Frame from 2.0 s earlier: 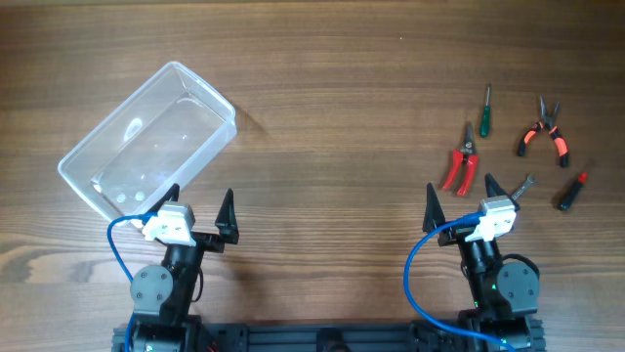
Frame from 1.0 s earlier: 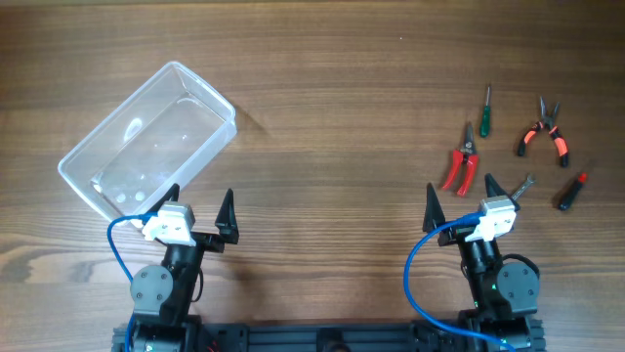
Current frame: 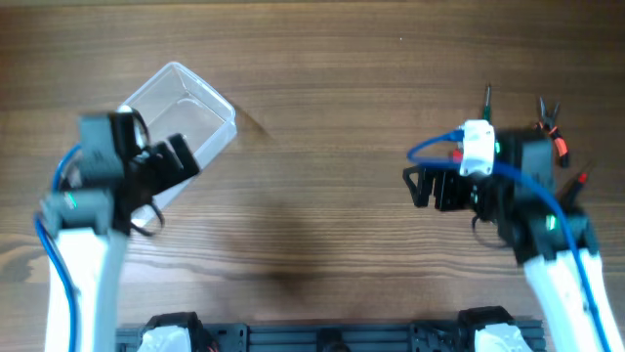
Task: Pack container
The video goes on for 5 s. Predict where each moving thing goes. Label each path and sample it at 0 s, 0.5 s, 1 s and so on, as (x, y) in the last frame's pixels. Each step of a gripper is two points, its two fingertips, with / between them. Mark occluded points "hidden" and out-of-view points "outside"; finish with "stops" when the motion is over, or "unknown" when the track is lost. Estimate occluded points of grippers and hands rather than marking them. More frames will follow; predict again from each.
clear plastic container: (147, 145) (149, 145) (153, 144) (154, 139) (147, 127) (221, 94) (287, 123) (300, 132) stops
robot's left gripper: (140, 176)/(190, 153) (61, 190)/(95, 144) (93, 210)/(116, 177) (102, 203)/(112, 189) (109, 192)/(109, 192) (150, 135)/(150, 135) (223, 126)/(224, 126) (228, 138)/(228, 138) (217, 143)/(244, 143) (152, 101)/(206, 98) (93, 118)/(146, 100)
robot's right gripper: (406, 172)/(452, 169) (404, 161)/(450, 164) (408, 160)/(455, 163) (408, 162)/(456, 165) (410, 162)/(456, 165) (515, 126)/(562, 150) (535, 141)/(584, 169) (534, 145)/(583, 173) (531, 145)/(583, 174) (493, 145)/(547, 169) (432, 146)/(478, 161)

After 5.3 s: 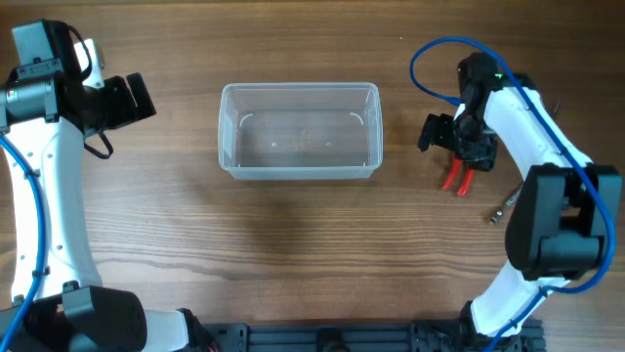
red-handled snips: (463, 161) (464, 159) (461, 155) (453, 150) (448, 101) (349, 93) (291, 124) (299, 141) stops
robot's right gripper: (425, 150)/(468, 166) (421, 148)/(462, 163) (428, 153)/(454, 163) (438, 158)/(442, 159) (447, 134)/(449, 135) (317, 103)/(319, 99) (303, 152)/(304, 147) (303, 134)/(325, 107) (577, 102)/(621, 150) (517, 176)/(545, 216) (499, 181)/(527, 216)

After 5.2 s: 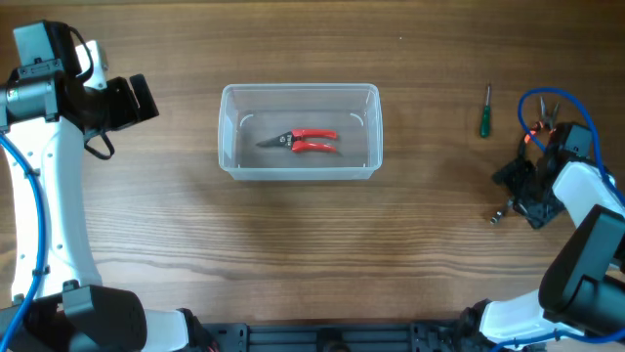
small silver wrench: (512, 199) (508, 195) (503, 191) (485, 186) (411, 177) (336, 169) (307, 169) stops
robot's right gripper: (501, 184)/(526, 214) (515, 198)/(519, 202) (516, 200)/(517, 201) (493, 160)/(494, 161) (352, 87)/(353, 86) (307, 160)/(307, 159) (304, 168)/(313, 149) outside/(543, 5) (474, 84)/(509, 96) (465, 108)/(499, 119) (478, 117)/(485, 119)

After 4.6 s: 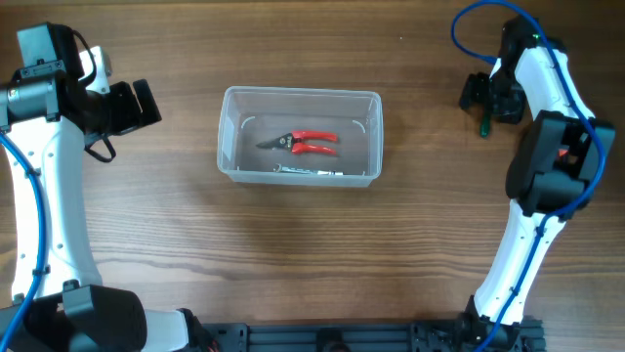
green screwdriver: (486, 111) (482, 111) (479, 113) hidden (295, 161) stops
orange and black pliers: (545, 133) (545, 133) (545, 133) (545, 133) (545, 133) (545, 133) (545, 133) (545, 133) (545, 132) (540, 120) (502, 97)
robot's right gripper: (465, 109)/(498, 120) (479, 117)/(484, 119) (471, 107)/(475, 108) (305, 132)/(307, 128) (303, 169)/(305, 160) (370, 71)/(415, 35) (536, 89)/(580, 116) (508, 115)/(546, 137) (511, 126)/(536, 140) (523, 132)/(525, 134) (503, 70)/(507, 71)

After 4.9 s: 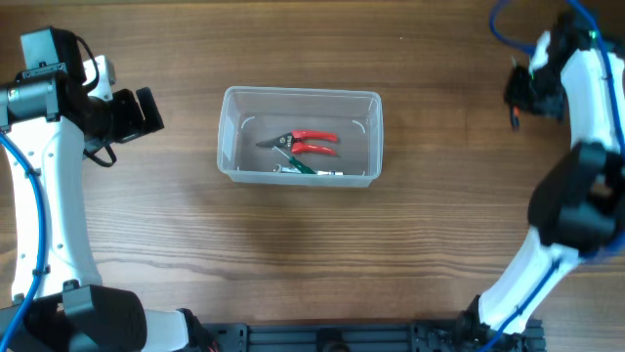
orange and black pliers: (531, 98) (312, 93) (311, 149) stops
black and red screwdriver: hidden (575, 187) (575, 187) (575, 187) (575, 187) (575, 187) (574, 185) (557, 167) (477, 158) (359, 163) (322, 172)
robot's right gripper: (512, 97)/(515, 98) (323, 115)/(325, 112) (317, 154)/(322, 145) (364, 86)/(398, 65) outside (561, 169)/(593, 204) (558, 174)/(581, 198) (558, 189)/(562, 193) (401, 119)/(407, 117) (323, 162)/(325, 156) (326, 177)/(328, 168)

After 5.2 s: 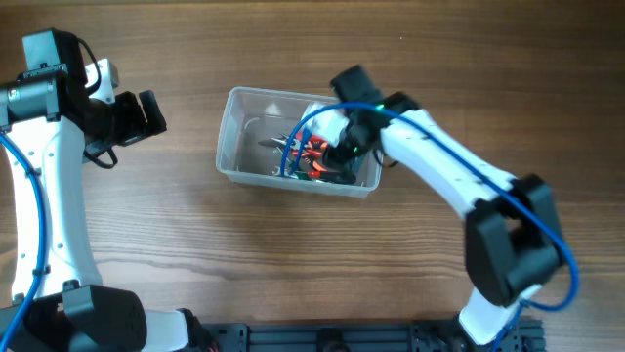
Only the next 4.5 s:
robot's left gripper: (114, 141)/(164, 122) (110, 111)/(160, 94) (105, 47)/(161, 37) (127, 140)/(190, 139) (135, 199)/(192, 193) (135, 205)/(192, 199) (136, 205)/(192, 200) (136, 205)/(192, 200) (136, 205)/(192, 200) (125, 220)/(186, 216)
robot's right gripper: (327, 166)/(338, 144) (448, 37)/(501, 38) (490, 21)/(552, 12) (471, 160)/(534, 153) (454, 200)/(511, 193) (457, 211)/(515, 205) (441, 178)/(501, 167) (447, 179)/(500, 178) stops

